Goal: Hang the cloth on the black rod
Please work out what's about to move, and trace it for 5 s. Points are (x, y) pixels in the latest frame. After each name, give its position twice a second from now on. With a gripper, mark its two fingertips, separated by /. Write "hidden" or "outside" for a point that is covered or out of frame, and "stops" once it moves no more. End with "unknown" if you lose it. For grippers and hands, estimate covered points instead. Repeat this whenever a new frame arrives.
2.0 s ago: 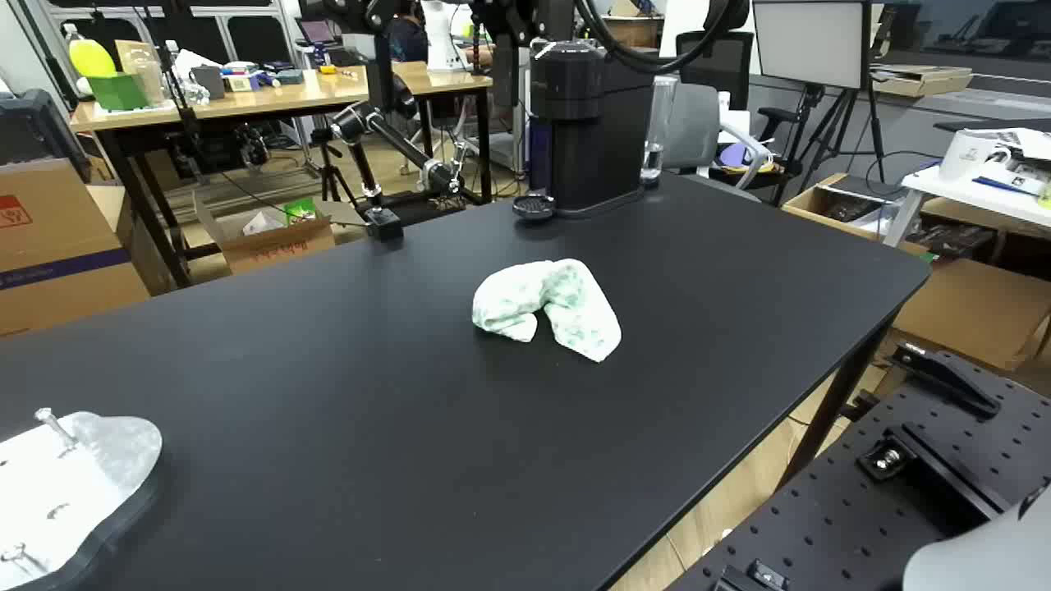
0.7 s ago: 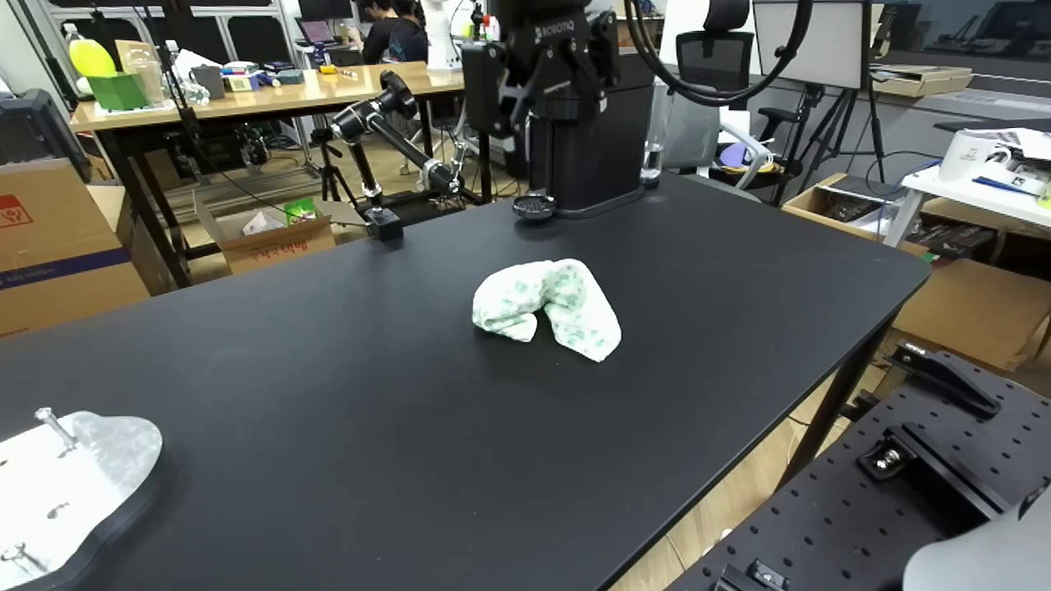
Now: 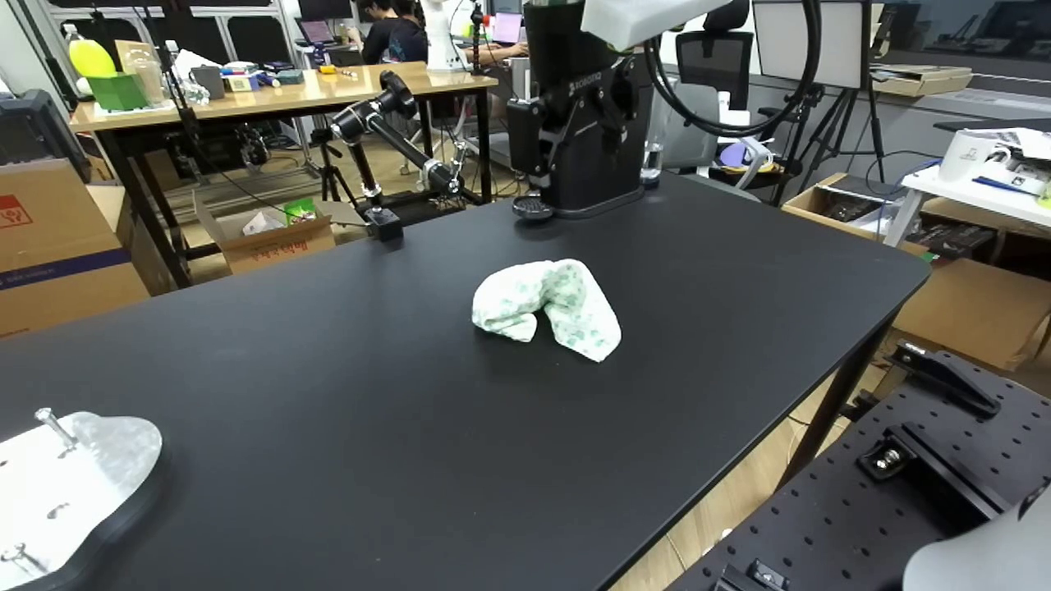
white cloth with green pattern: (550, 305) (550, 305) (550, 305) (550, 306) (545, 309) (530, 261) (496, 176) (462, 96) (447, 117) (442, 147) (442, 151)
gripper: (608, 166)/(553, 201) (621, 230)/(574, 263) (610, 256)/(571, 286) (591, 269)/(574, 283) (567, 282)/(566, 283) (546, 205)/(545, 205) (505, 82)/(503, 83) (444, 6)/(443, 6) (419, 66)/(418, 66) (417, 139)/(416, 139) (421, 145)/(419, 146)

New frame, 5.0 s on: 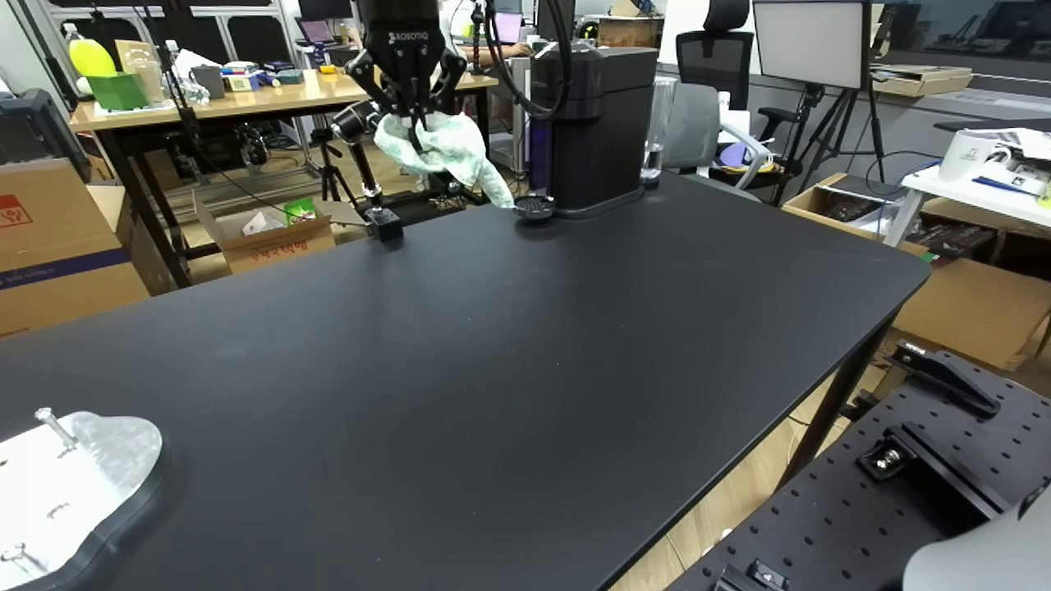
white cloth with green pattern: (442, 151) (457, 159) (453, 150) (447, 141) (442, 131) (451, 148) (460, 165) (466, 177) stops
gripper: (421, 145)/(419, 146) (443, 128)/(441, 129) (443, 129)/(442, 129) (407, 74)/(405, 74) (409, 79)/(408, 79) (418, 151)/(417, 152) (412, 194)/(410, 194) (416, 194)/(403, 198) (431, 185)/(383, 198) (430, 179)/(365, 197) (428, 174)/(367, 196)

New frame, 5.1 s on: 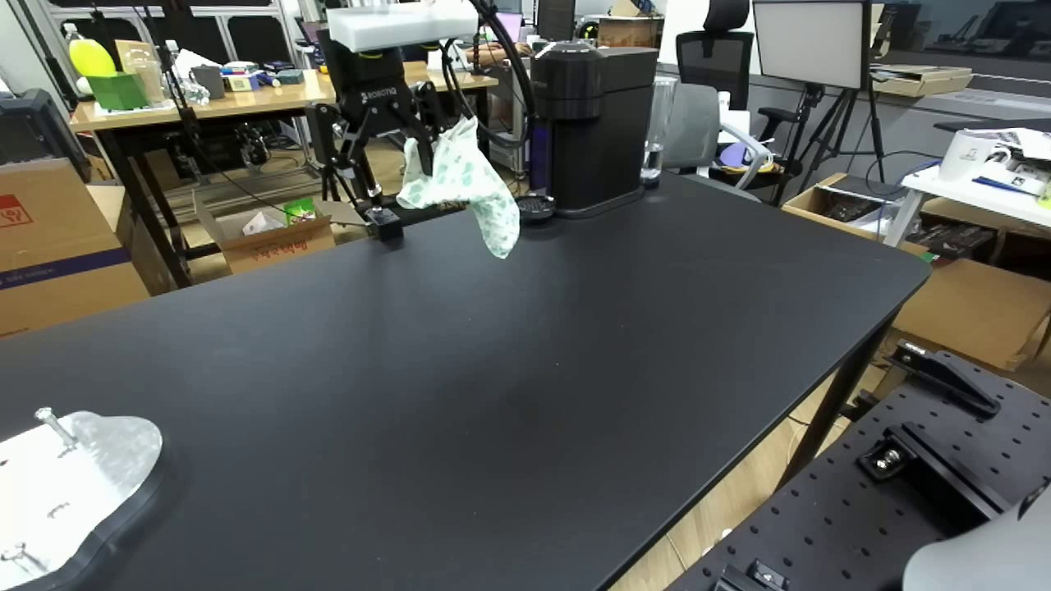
white cloth with green pattern: (465, 182) (477, 222) (496, 296) stops
gripper: (428, 174)/(368, 196) (428, 152)/(375, 180) (436, 129)/(392, 161) (439, 135)/(393, 166) (447, 160)/(393, 186) (428, 66)/(358, 85) (433, 77)/(363, 97) (430, 77)/(362, 98) (424, 107)/(364, 136) (470, 128)/(411, 160) (545, 148)/(488, 174)

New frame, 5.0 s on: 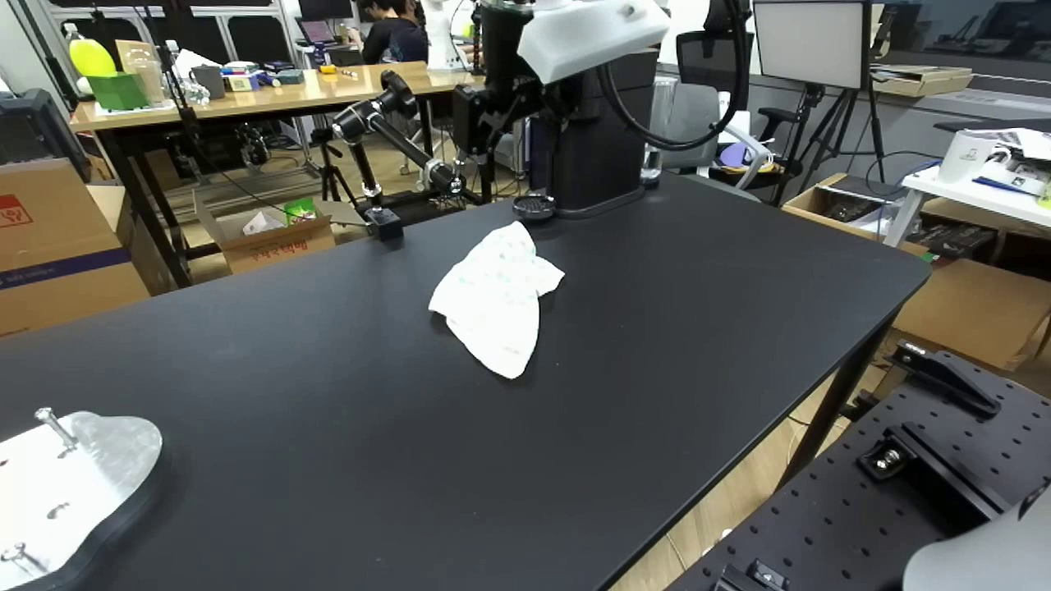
white cloth with green pattern: (496, 297) (496, 297) (496, 297) (496, 297) (496, 299) (496, 302) (494, 300) (475, 230) (456, 160) (434, 109) (404, 95)
gripper: (545, 148)/(488, 174) (570, 165)/(526, 191) (569, 173)/(531, 203) (569, 209)/(541, 240) (538, 239)/(509, 268) (521, 255)/(503, 271) (510, 259)/(508, 260) (500, 183)/(498, 184) (479, 91)/(477, 91) (408, 31)/(406, 32) (389, 21)/(387, 21)

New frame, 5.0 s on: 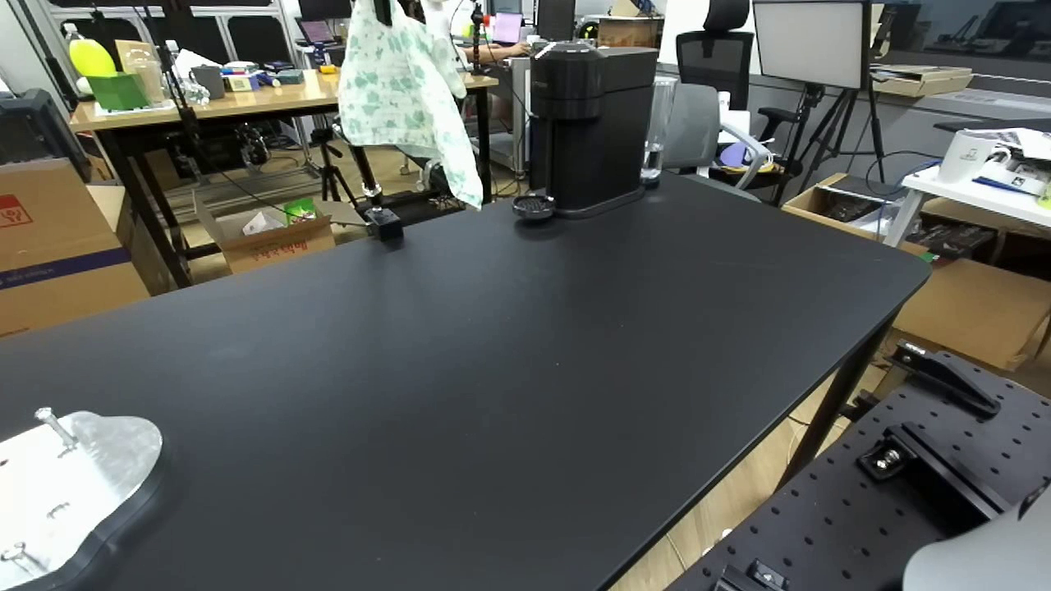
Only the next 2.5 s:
white cloth with green pattern: (404, 95) (426, 137) (435, 151) stops
gripper: (389, 21)/(387, 21) (424, 85)/(422, 85) (444, 110)/(442, 111) (435, 113)/(433, 114) (444, 118)/(422, 124) (454, 88)/(403, 99)

